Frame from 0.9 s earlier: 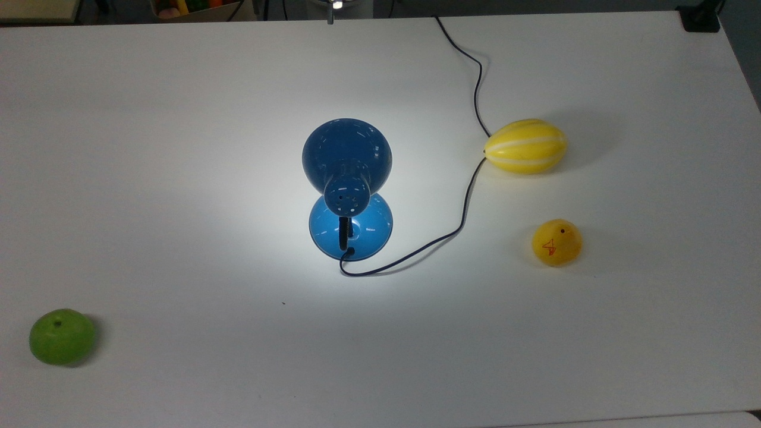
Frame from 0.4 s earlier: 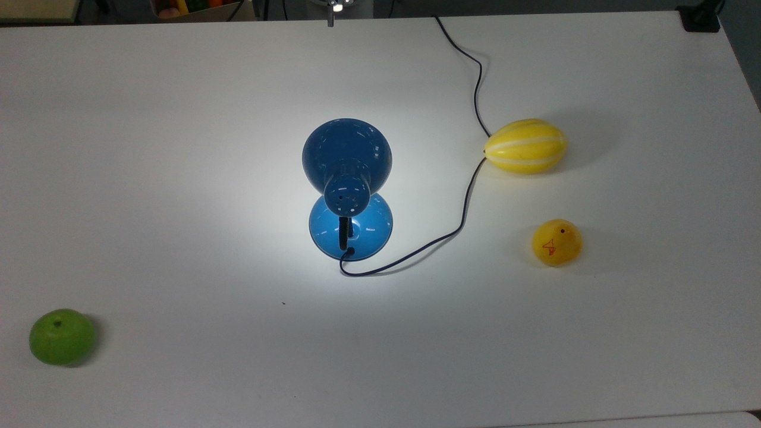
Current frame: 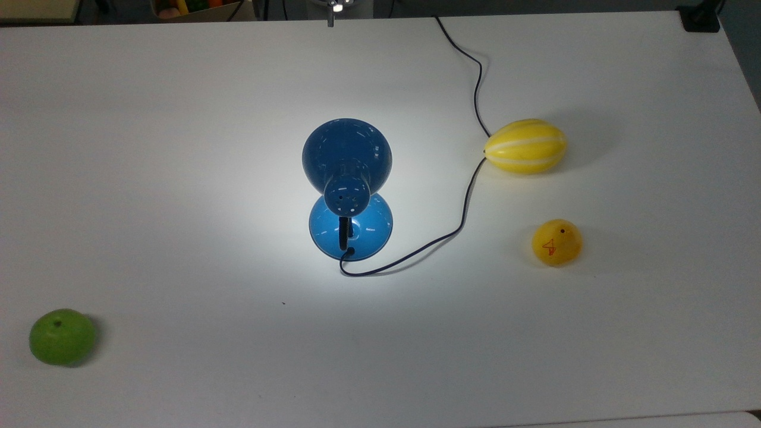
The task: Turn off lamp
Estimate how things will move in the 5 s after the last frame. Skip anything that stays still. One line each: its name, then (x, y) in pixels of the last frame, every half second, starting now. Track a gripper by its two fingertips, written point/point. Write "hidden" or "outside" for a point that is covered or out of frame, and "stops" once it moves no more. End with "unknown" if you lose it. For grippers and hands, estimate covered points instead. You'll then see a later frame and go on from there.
black robot gripper: (265, 23)/(331, 26) (269, 26)/(324, 33) (296, 38)/(302, 39) (321, 85)/(326, 85) (340, 138)/(345, 138) (347, 180)/(352, 180) (349, 202)/(354, 202) (350, 210)/(354, 210) stops

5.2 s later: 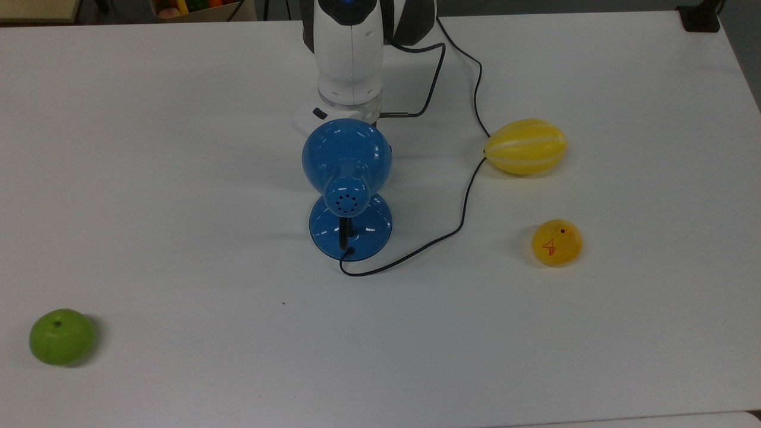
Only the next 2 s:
black robot gripper: (348, 207)/(353, 207) (343, 189)/(348, 189) (334, 130)/(338, 130) (318, 72)/(327, 73) (288, 38)/(321, 42)

